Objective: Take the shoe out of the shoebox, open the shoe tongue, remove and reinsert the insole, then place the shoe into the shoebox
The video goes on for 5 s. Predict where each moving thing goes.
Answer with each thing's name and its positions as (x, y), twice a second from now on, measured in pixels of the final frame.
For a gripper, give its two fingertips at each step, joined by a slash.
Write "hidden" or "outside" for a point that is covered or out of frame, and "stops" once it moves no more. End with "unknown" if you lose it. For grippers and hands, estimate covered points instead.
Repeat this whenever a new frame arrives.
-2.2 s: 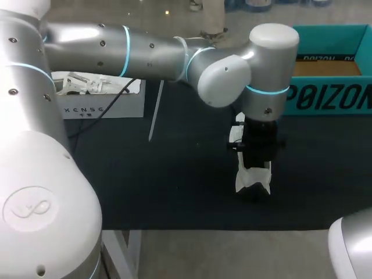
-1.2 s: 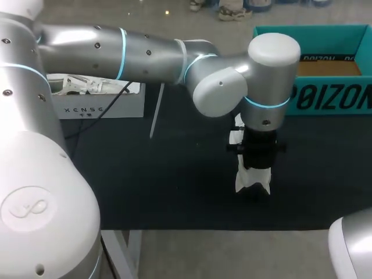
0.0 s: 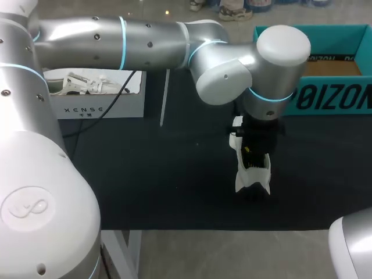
robot's left gripper: (249, 150)/(249, 150) (252, 146)/(252, 146) (258, 150)/(242, 151) (263, 149)/(235, 152) (264, 141)/(236, 144) (260, 124)/(232, 128) (255, 122)/(239, 125) (249, 143)/(249, 143) (236, 137)/(236, 137) (245, 136)/(238, 143) (248, 131)/(235, 148)

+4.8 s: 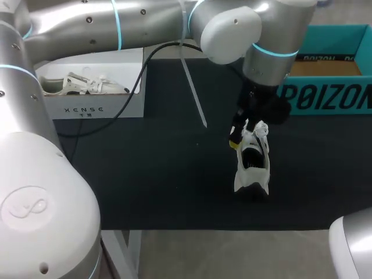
white sneaker with black logo: (251, 155) (251, 155) (251, 155) (251, 155) (250, 153) (249, 148) (247, 143) (235, 133) (203, 120) (192, 121) (191, 121)
robot's left gripper: (248, 132)/(235, 147) (246, 135)/(241, 157) (248, 150)/(247, 175) (252, 163)/(253, 188) (253, 167)/(254, 192) (253, 175)/(254, 186) (255, 179)/(255, 181) (230, 158)/(229, 160) (184, 142)/(182, 145) (174, 136)/(169, 142) (172, 139)/(171, 140)

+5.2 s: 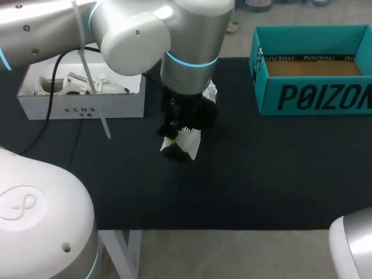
white sneaker with black logo: (189, 118) (191, 117) (192, 115) (176, 101) (142, 82) (129, 72) (129, 71) (85, 52) (76, 54) (67, 57) (58, 60)
robot's left gripper: (172, 139)/(171, 140) (172, 139)/(171, 140) (174, 138)/(173, 140) (154, 114)/(153, 116) (114, 101)/(113, 102) (100, 91)/(98, 92) (99, 88)/(98, 90) (43, 62)/(41, 63) (11, 56)/(8, 56) (2, 54)/outside (2, 54)/outside

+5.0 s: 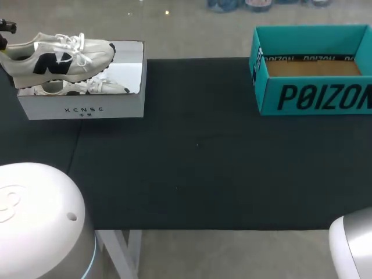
white sneaker with black logo: (58, 60) (62, 72) (66, 84) (60, 70) (57, 56) (56, 58) (60, 47) (72, 43) (83, 48) (86, 56) (89, 65)
robot's left gripper: (2, 54)/outside (11, 64)/(9, 63) (16, 76)/(14, 76) (10, 57)/(8, 57) (5, 42)/(2, 41) (3, 42)/(1, 41) (11, 35)/(9, 35) (31, 27)/(29, 27) (43, 37)/(41, 37) (50, 51)/(49, 51) (51, 60)/(49, 60)

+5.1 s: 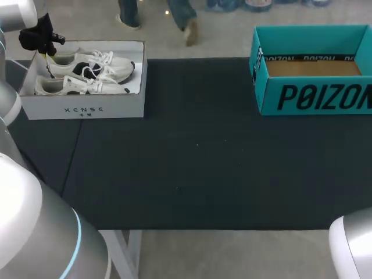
robot's left gripper: (52, 60)/(49, 59) (61, 50)/(43, 47) (59, 49)/(34, 47) (53, 79)/(27, 79) (46, 83)/(19, 86) (49, 84)/(23, 87) (51, 85)/(25, 88) (48, 87)/(32, 89) (46, 85)/(30, 86) (40, 84)/(37, 84) (40, 78)/(38, 78)

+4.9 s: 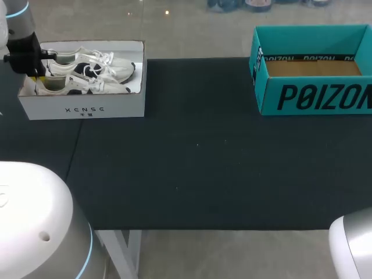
white sneaker with black logo: (83, 90) (80, 74) (95, 58) (138, 74) (189, 106) (226, 131) (244, 144) (245, 149) stops
robot's left gripper: (41, 81)/(39, 81) (37, 61)/(35, 61) (46, 36)/(43, 36) (93, 56)/(91, 56) (145, 87)/(143, 87) (189, 114)/(186, 114) (204, 128)/(202, 128) (205, 133)/(202, 133) (209, 131)/(196, 131) (194, 116)/(165, 120) (177, 113)/(150, 122)

